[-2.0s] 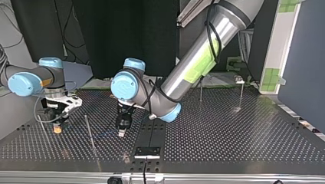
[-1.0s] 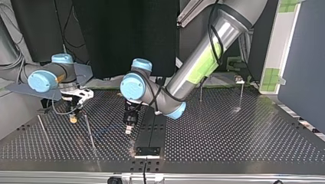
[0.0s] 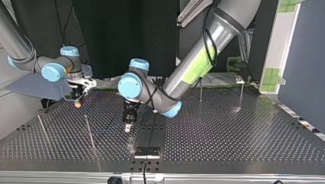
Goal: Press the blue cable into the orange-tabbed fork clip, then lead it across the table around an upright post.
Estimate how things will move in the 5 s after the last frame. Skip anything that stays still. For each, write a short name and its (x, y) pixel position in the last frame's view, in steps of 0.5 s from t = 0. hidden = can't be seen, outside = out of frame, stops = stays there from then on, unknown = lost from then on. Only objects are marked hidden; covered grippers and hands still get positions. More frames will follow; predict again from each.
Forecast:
robot's right gripper: (80, 102) (81, 96) (85, 89) (85, 84) (81, 80) (81, 77) (81, 75) stops

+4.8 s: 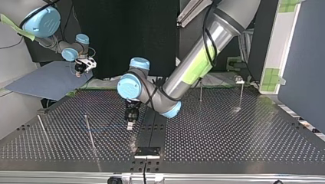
robot's left gripper: (131, 125) (130, 125) (129, 120) (130, 110) (123, 110) (107, 113) (94, 110) (90, 109) (85, 115) (91, 111) (95, 110)

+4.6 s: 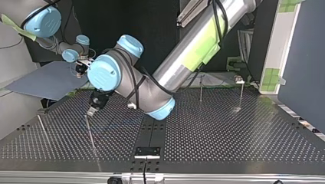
robot's left gripper: (93, 110) (94, 110) (100, 109) (107, 112) (107, 113) (107, 113) (112, 113) (113, 118) (114, 118) (115, 117) (120, 111)

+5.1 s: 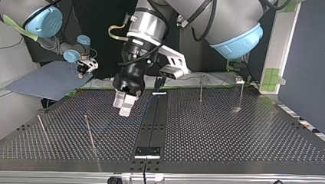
robot's left gripper: (121, 110) (130, 102) (143, 95) (148, 85) (156, 73) (164, 64) (172, 57) (175, 48) (176, 41) stops

